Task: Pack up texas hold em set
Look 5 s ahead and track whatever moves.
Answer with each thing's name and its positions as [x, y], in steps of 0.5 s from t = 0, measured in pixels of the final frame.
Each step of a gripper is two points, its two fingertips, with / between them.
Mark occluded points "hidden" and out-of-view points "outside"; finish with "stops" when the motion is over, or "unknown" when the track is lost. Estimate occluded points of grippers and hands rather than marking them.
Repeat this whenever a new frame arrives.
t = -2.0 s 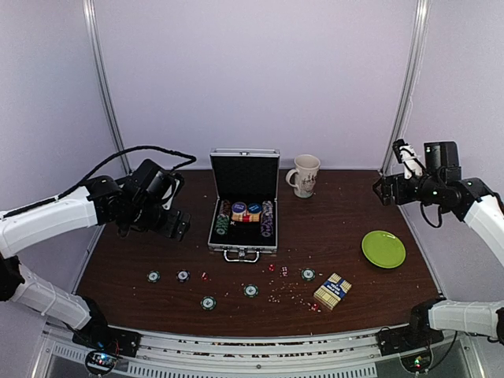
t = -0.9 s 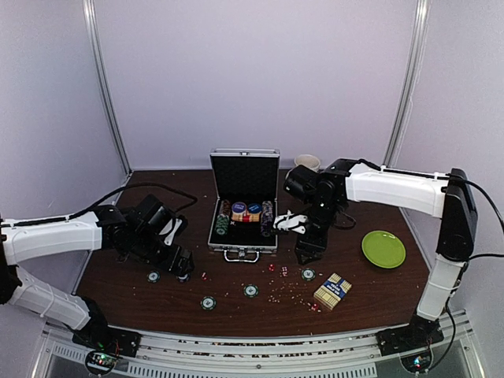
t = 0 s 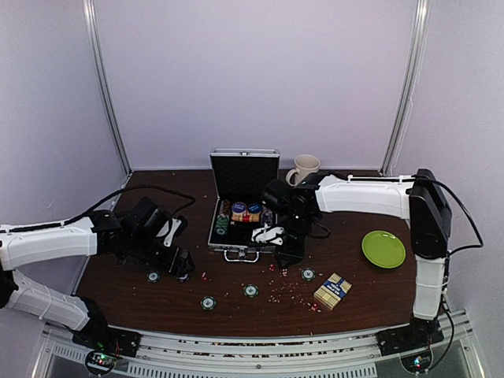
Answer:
aluminum poker case: [244, 205] [244, 205] [244, 205] [244, 205] [253, 204] stops
left gripper: [181, 278]/[193, 269] [194, 242]/[201, 233] [214, 231]/[219, 225] [222, 233]/[227, 229] [230, 237]/[236, 232] [209, 242]/[217, 234] [165, 255]/[172, 247] [162, 259]/[169, 250] [161, 261]/[169, 253] stops
right gripper: [280, 269]/[297, 263] [280, 272]/[295, 266] [285, 269]/[300, 264] [287, 269]/[302, 265] [289, 272]/[304, 267] [267, 280]/[284, 275] [247, 295]/[265, 291] [245, 297]/[262, 294] [244, 297]/[261, 295] [244, 294]/[259, 293] [245, 299]/[259, 298]

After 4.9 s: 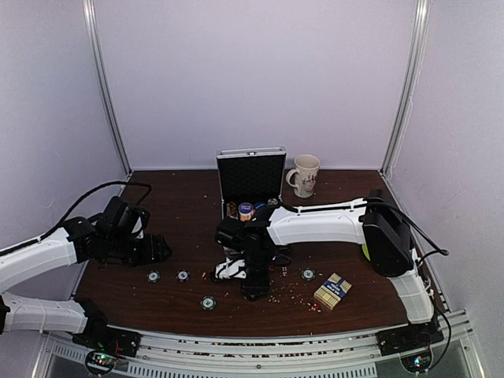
green poker chip: [250, 293] hidden [250, 295] hidden hidden [250, 295] [242, 314] [241, 319] [241, 320] [242, 322] hidden
left gripper: [165, 261]/[172, 253] [165, 262]/[172, 254] [165, 263]/[173, 255] [166, 263]/[174, 255] [167, 263]/[175, 255] [172, 262]/[180, 254] [187, 257]/[195, 251] [200, 267]/[210, 262] [227, 307]/[246, 299] [232, 323]/[251, 319] [234, 326]/[252, 324]
right gripper: [245, 298]/[259, 298] [245, 302]/[259, 301] [245, 301]/[258, 300] [245, 303]/[258, 302] [245, 302]/[258, 301] [245, 295]/[259, 294] [246, 284]/[263, 284] [271, 273]/[289, 271] [312, 249]/[333, 251] [316, 249]/[337, 252] [316, 251]/[337, 253]

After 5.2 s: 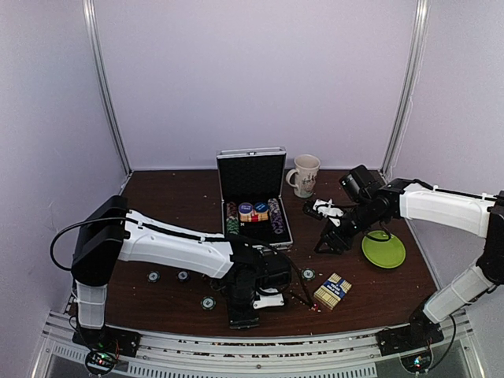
left gripper: [235, 327]/[252, 325] [235, 329]/[252, 327] [235, 330]/[251, 329] [235, 329]/[250, 328] [231, 308]/[244, 306] [226, 259]/[236, 258] [231, 236]/[238, 236] [235, 240]/[242, 241] [235, 241]/[242, 242] [233, 241]/[240, 242] [219, 243]/[228, 241]

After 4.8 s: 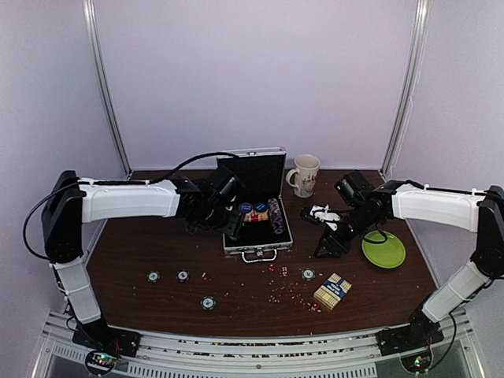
left gripper: [230, 238]/[237, 239] [200, 256]/[212, 249] [198, 293]/[210, 287] [204, 311]/[216, 305] [208, 310]/[218, 306] [211, 299]/[220, 297] [221, 277]/[230, 276] [231, 256]/[239, 256] [236, 244]/[244, 245] [235, 242]/[243, 243] [234, 240]/[242, 241]
right gripper: [313, 256]/[335, 257] [312, 258]/[333, 258] [305, 271]/[322, 269] [302, 278]/[318, 275] [306, 278]/[320, 276] [311, 275]/[325, 273] [315, 269]/[331, 268] [319, 262]/[338, 263] stops

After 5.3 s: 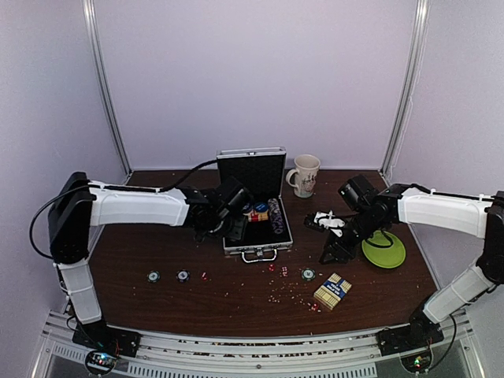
green poker chip: [154, 276] [154, 276] [154, 276] [156, 277] [161, 278] [172, 283] [179, 288] [180, 290] [180, 291] [178, 294] hidden
left gripper: [233, 239]/[241, 240] [199, 250]/[210, 251] [162, 263]/[178, 264] [146, 272]/[162, 273] [154, 277]/[168, 277] [168, 284]/[180, 284] [177, 290]/[188, 290] [178, 293]/[188, 293] [177, 293]/[188, 293] [175, 296]/[185, 296] [192, 278]/[201, 279]
right gripper: [320, 262]/[340, 262] [314, 268]/[332, 266] [308, 273]/[324, 271] [304, 277]/[319, 274] stops

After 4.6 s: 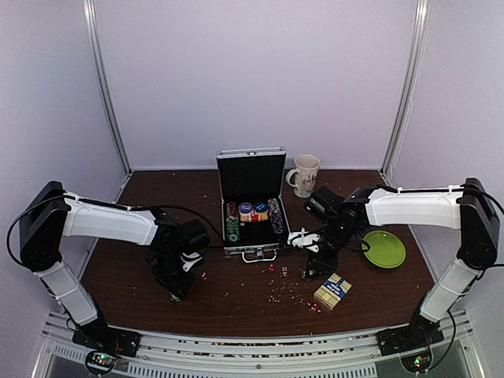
green poker chip: [176, 296] hidden hidden hidden hidden hidden hidden [234, 239] [234, 239] [234, 239] hidden
left gripper: [173, 297]/[184, 298] [195, 275]/[204, 276] [217, 254]/[224, 254] [232, 240]/[239, 239] [232, 242]/[239, 241] [232, 243]/[239, 243] [231, 243]/[238, 241] [229, 244]/[235, 240] stops

